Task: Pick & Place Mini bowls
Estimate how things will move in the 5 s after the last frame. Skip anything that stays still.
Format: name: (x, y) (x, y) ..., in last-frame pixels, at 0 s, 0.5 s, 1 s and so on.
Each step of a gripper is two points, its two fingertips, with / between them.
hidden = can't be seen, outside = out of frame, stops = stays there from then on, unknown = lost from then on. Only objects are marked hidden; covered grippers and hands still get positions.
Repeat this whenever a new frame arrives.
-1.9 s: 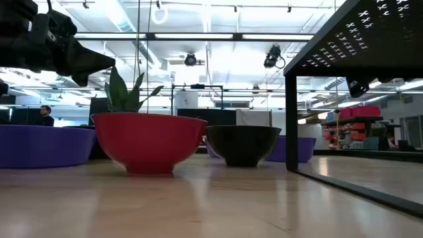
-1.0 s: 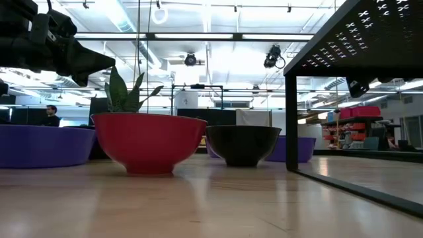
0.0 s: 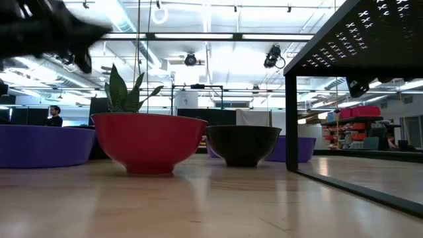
small red bowl: hidden hidden hidden hidden hidden hidden hidden (177, 126) (197, 98) (208, 80) (210, 78)
robot's left gripper: (111, 22)/(110, 21) (147, 42)/(147, 42) (162, 100)/(165, 100) (151, 131)/(154, 136) (152, 133)/(153, 136) (154, 136)/(154, 139) (152, 140)/(152, 141) (182, 113)/(182, 113) (205, 74)/(205, 73) (210, 68)/(210, 68) (213, 63)/(213, 63)
robot's right gripper: (330, 74)/(328, 75) (330, 74)/(328, 75) (330, 74)/(328, 75) (330, 73)/(328, 75) (330, 73)/(328, 75) (330, 73)/(328, 75) (330, 73)/(328, 75) (330, 73)/(328, 75) (339, 13)/(336, 16) (296, 25)/(291, 30) (247, 42)/(237, 44)

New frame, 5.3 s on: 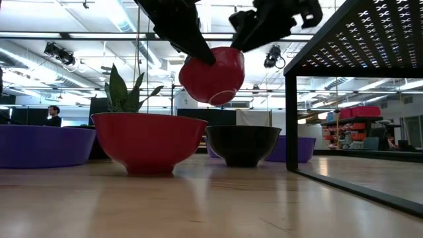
small red bowl: (212, 76) (215, 75) (217, 73) (220, 72) (225, 73) (272, 54) (350, 8) hidden hidden hidden hidden
robot's left gripper: (213, 62)/(213, 62) (213, 63)/(212, 62) (216, 60)/(216, 60) (221, 56)/(221, 56) (232, 41)/(231, 39) (203, 29)/(206, 28) (197, 59)/(201, 58) (201, 55)/(206, 53) stops
robot's right gripper: (241, 63)/(231, 64) (240, 72)/(234, 73) (241, 75)/(237, 75) (242, 75)/(235, 75) (237, 80)/(237, 80) (277, 56)/(277, 56) outside outside outside outside outside

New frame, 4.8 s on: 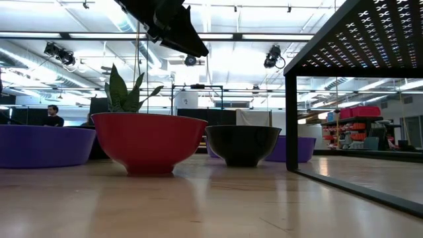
robot's left gripper: (201, 55)/(206, 54) (201, 55)/(206, 54) (201, 55)/(206, 54) (201, 55)/(206, 54) (201, 55)/(206, 54) (201, 53)/(206, 52) (193, 18)/(196, 12) (135, 26)/(139, 16) (107, 82)/(113, 81) (110, 127)/(122, 126) (115, 134)/(123, 134)

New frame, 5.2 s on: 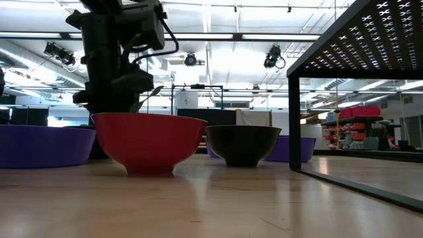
small black bowl: (96, 141) (96, 141) (96, 141) (96, 141) (96, 141) (96, 141) (96, 141) (96, 141) (96, 141) (95, 137) (139, 92)
robot's left gripper: (113, 140)/(119, 140) (117, 136)/(122, 136) (116, 136)/(119, 136) (113, 136)/(119, 136) (113, 127)/(119, 128) (111, 127)/(119, 128) (109, 134)/(116, 135) (110, 134)/(117, 134) (114, 133)/(117, 134) (107, 130)/(107, 131) (138, 85)/(138, 85)

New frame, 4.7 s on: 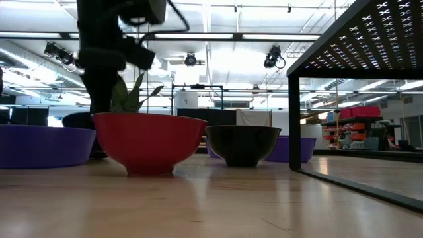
small black bowl: (93, 134) (169, 65) (221, 16) (235, 1) (236, 0) (258, 3) (291, 7) hidden hidden hidden hidden
robot's left gripper: (105, 116)/(105, 116) (159, 57)/(159, 57) outside outside outside outside (211, 17)/(215, 10) (209, 51)/(215, 47) stops
robot's right gripper: outside outside outside outside outside (251, 14)/(251, 14) outside outside stops

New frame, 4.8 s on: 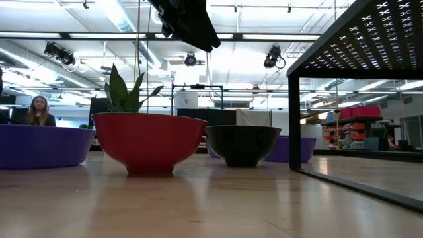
robot's left gripper: (211, 50)/(218, 46) (211, 50)/(218, 46) (211, 50)/(218, 46) (211, 50)/(218, 45) (211, 50)/(218, 45) (211, 50)/(218, 45) (211, 50)/(218, 44) (203, 46)/(207, 41) (72, 73)/(73, 71) outside outside

